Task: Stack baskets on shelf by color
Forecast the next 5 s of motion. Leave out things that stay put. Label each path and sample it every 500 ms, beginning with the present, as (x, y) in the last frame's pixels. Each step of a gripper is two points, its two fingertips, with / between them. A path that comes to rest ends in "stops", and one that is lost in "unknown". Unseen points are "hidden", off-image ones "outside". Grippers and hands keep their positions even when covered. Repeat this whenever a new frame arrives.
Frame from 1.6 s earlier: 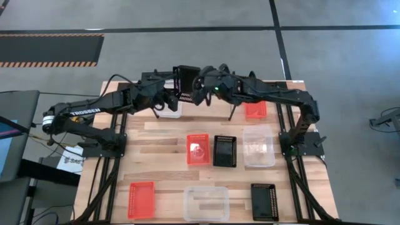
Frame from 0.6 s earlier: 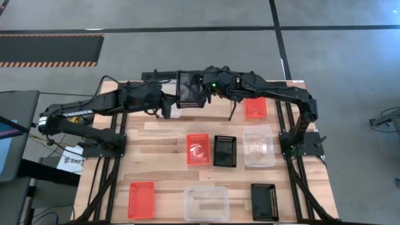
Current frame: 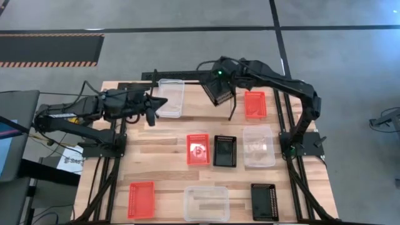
black plastic basket: (218, 89) (212, 94) (206, 98) (199, 99) (199, 103) (202, 102) (202, 101) (201, 102) (201, 102) (204, 104) (208, 105)
robot's right gripper: (220, 75)/(220, 75) (211, 84)/(211, 84) (208, 90)/(208, 90) (201, 89)/(201, 89) (201, 100)/(201, 100) (206, 95)/(206, 95) (205, 94)/(208, 93) (204, 87)/(206, 87) (201, 104)/(201, 104) (213, 113)/(213, 113) (219, 107)/(219, 107)

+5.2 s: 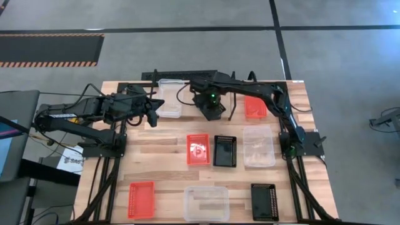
black plastic basket: (209, 105) (209, 106) (211, 102) (213, 98) (215, 97) (215, 97) (213, 99) stops
robot's right gripper: (209, 109)/(209, 109) (200, 110)/(200, 110) (208, 105)/(208, 105) (215, 91)/(215, 91) (216, 90)/(216, 90) (215, 103)/(215, 103) (210, 109)/(210, 109) (201, 103)/(201, 103) (198, 94)/(198, 94) (195, 98)/(195, 98) (196, 101)/(196, 101)

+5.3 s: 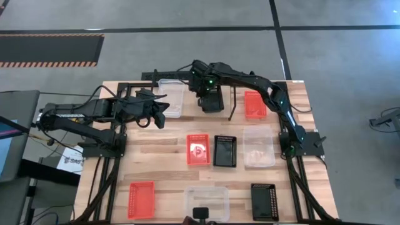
robot's left gripper: (169, 104)/(169, 104) (169, 104)/(169, 104) (168, 105)/(168, 105) (164, 114)/(164, 114) (168, 124)/(168, 124) (173, 128)/(173, 128) (186, 150)/(186, 150) (188, 149)/(188, 149) (190, 148)/(190, 148) (208, 142)/(209, 142) (201, 150)/(204, 152)
robot's right gripper: (195, 98)/(195, 98) (201, 97)/(201, 97) (201, 101)/(201, 101) (209, 116)/(209, 116) (225, 119)/(225, 119) (252, 145)/(252, 145) (253, 144)/(253, 144) (254, 143)/(254, 141) (254, 143)/(255, 141) (253, 144)/(254, 142) (253, 148)/(254, 146)

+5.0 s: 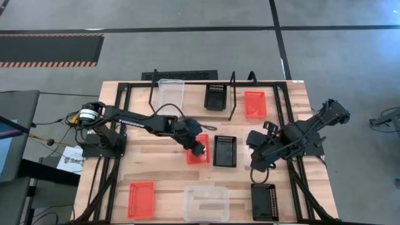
red plastic basket: (198, 149) (197, 151) (196, 153) (194, 140) (193, 118) (187, 116) (183, 118) stops
robot's left gripper: (201, 150)/(204, 152) (180, 141)/(186, 144) (185, 145)/(190, 147) (197, 135)/(197, 135) (189, 103)/(189, 103) (176, 105)/(177, 105) (170, 106)/(170, 106) stops
robot's right gripper: (253, 148)/(254, 146) (253, 148)/(254, 146) (253, 148)/(253, 146) (252, 148)/(253, 146) (247, 144)/(247, 144) (222, 121)/(222, 121) (210, 111)/(210, 111) (212, 110)/(212, 110) (218, 105)/(218, 105) (214, 102)/(214, 102) (217, 95)/(217, 95)

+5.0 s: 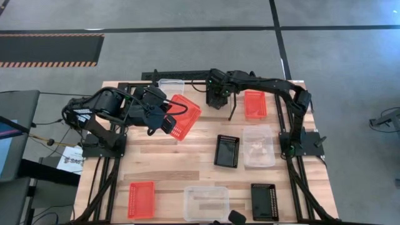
black plastic basket: (217, 93) (217, 94) (217, 95) (217, 96) (217, 97) (215, 100) (214, 102) (212, 103) (211, 105) (209, 106) (208, 107)
clear plastic container: (170, 98) (170, 98) (170, 98) (170, 99) (169, 101) (167, 103) (165, 109) (163, 116) (161, 121) (159, 125) (157, 126)
black-framed shelf: (193, 97) (193, 97) (193, 97) (193, 97) (193, 99) (190, 101) (187, 105) (185, 108) (183, 110) (180, 111) (178, 112)
robot's right gripper: (217, 95)/(217, 95) (219, 100)/(219, 100) (221, 107)/(221, 107) (222, 108)/(222, 108) (220, 109)/(221, 107) (216, 114)/(219, 108) (215, 116)/(216, 110) (215, 116)/(215, 110) (214, 119)/(214, 113) (214, 121)/(214, 115) (208, 118)/(210, 109)

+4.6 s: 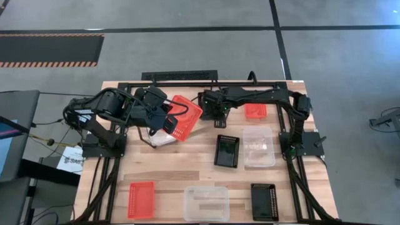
black plastic basket: (209, 106) (207, 107) (206, 108) (206, 108) (206, 108) (205, 108) (200, 108) stops
red plastic basket: (183, 118) (183, 118) (183, 117) (183, 117) (183, 117) (183, 117) (182, 117) (183, 118) (183, 118) (185, 125) (188, 126)
clear plastic container: (158, 126) (157, 127) (155, 127) (155, 127) (155, 127) (154, 124) (149, 123) stops
black-framed shelf: (179, 112) (178, 112) (177, 112) (177, 112) (177, 112) (176, 112) (171, 112) stops
robot's left gripper: (170, 106)/(170, 106) (170, 106)/(170, 106) (170, 106)/(170, 106) (170, 106)/(170, 106) (170, 106)/(170, 106) (170, 106)/(170, 106) (170, 106)/(170, 106) (170, 107)/(170, 107) (170, 103)/(170, 103) (177, 120)/(177, 120) (177, 124)/(177, 124)
robot's right gripper: (215, 120)/(215, 113) (206, 116)/(209, 108) (198, 117)/(202, 110) (199, 113)/(204, 106) (197, 110)/(203, 105) (196, 110)/(202, 105) (189, 105)/(195, 99) (197, 103)/(201, 95) (241, 91)/(241, 91) (248, 91)/(248, 91) (252, 92)/(252, 92)

